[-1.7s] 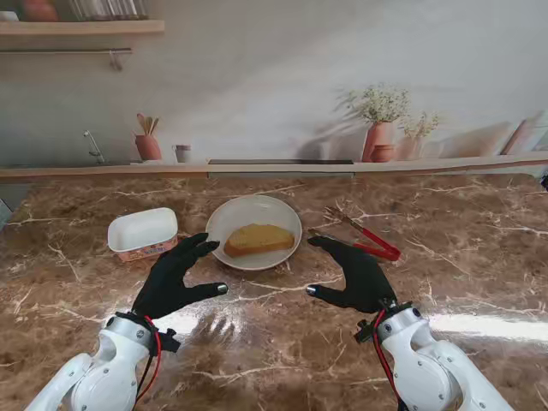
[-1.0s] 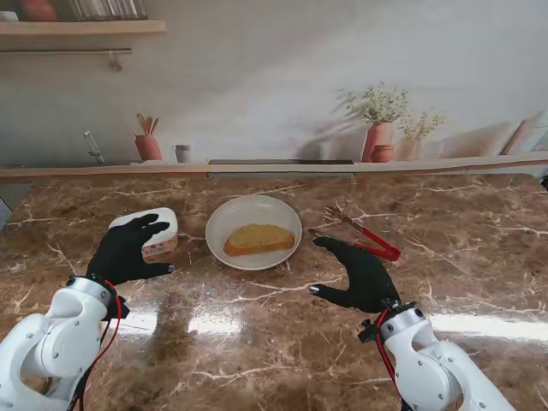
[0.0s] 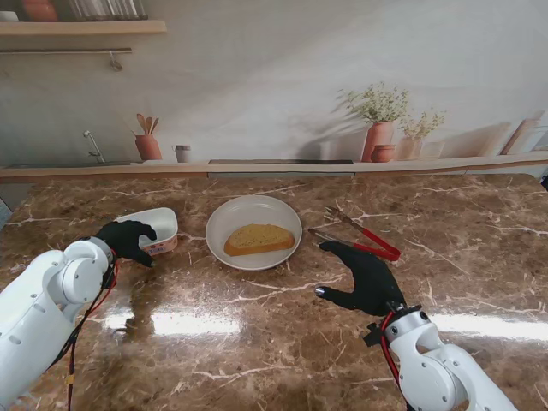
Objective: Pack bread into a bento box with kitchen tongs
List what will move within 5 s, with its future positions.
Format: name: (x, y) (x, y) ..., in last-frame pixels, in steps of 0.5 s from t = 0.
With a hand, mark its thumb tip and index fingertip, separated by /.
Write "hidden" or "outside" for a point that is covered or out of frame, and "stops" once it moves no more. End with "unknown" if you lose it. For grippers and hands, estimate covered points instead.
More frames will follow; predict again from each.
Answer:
white and pink bento box: (143, 234) (143, 256) (154, 281) (198, 311) (245, 314) (251, 314) stops
left hand: (153, 264)/(155, 237) (152, 281)/(154, 263) (160, 305)/(163, 293) (201, 338)/(205, 326) (252, 340)/(255, 328) (262, 346)/(259, 329) (242, 320)/(240, 283) (223, 295)/(222, 245) (215, 284)/(216, 237) stops
right hand: (317, 291)/(320, 246) (316, 292)/(319, 247) (315, 293)/(318, 248) (313, 292)/(316, 247) (314, 288)/(319, 245) (318, 288)/(322, 245) (331, 275)/(340, 228) (344, 262)/(357, 215) (348, 255)/(364, 216) (348, 256)/(363, 221) (349, 256)/(362, 225)

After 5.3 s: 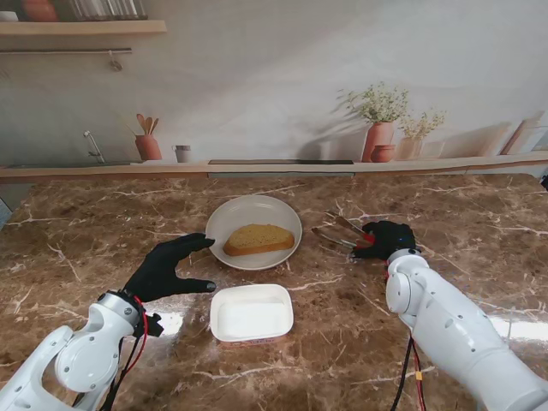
red-handled metal tongs: (357, 239) (358, 239) (357, 239) (347, 230) (333, 232) (325, 234) (319, 235) (312, 235) (308, 234) stops
left hand: (214, 286)/(214, 241) (214, 288)/(214, 243) (214, 288)/(213, 244) (212, 287)/(212, 243) (211, 287)/(211, 242) (211, 288)/(211, 244) (210, 289)/(210, 245) (208, 291)/(207, 247) (205, 292)/(204, 249) stops
right hand: (352, 254)/(363, 228) (353, 252)/(365, 227) (353, 251)/(364, 226) (348, 245)/(353, 216) (333, 247)/(335, 216) (324, 249)/(325, 218) (318, 250)/(319, 218) (310, 250)/(310, 218) (306, 249)/(306, 218) stops

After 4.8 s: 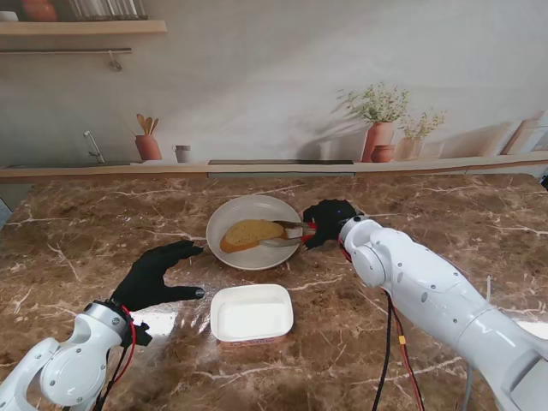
red-handled metal tongs: (306, 232) (308, 228) (326, 242) (344, 272) (342, 289) (331, 294) (325, 294) (327, 294) (340, 282) (368, 266) (384, 269)
slice of bread: (253, 235) (252, 227) (265, 233) (280, 263) (276, 287) (266, 299) (262, 303) stops
right hand: (304, 247)/(303, 217) (308, 243)/(309, 214) (327, 259)/(329, 228) (346, 292)/(348, 257) (343, 310)/(341, 271) (331, 315)/(326, 273) (326, 314)/(319, 273) (327, 315)/(322, 272) (335, 305)/(337, 261) (356, 287)/(369, 250) (372, 285)/(390, 256)

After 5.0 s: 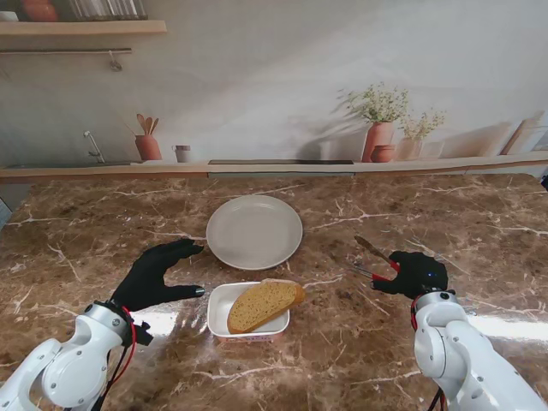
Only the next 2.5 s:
left hand: (203, 291)/(202, 248) (204, 291)/(203, 247) (204, 291)/(202, 248) (210, 291)/(208, 247) (217, 288)/(215, 243) (221, 284)/(219, 239)
right hand: (372, 285)/(390, 256) (366, 283)/(384, 254) (366, 283)/(383, 250) (340, 276)/(346, 232) (319, 272)/(320, 223) (315, 274)/(317, 227)

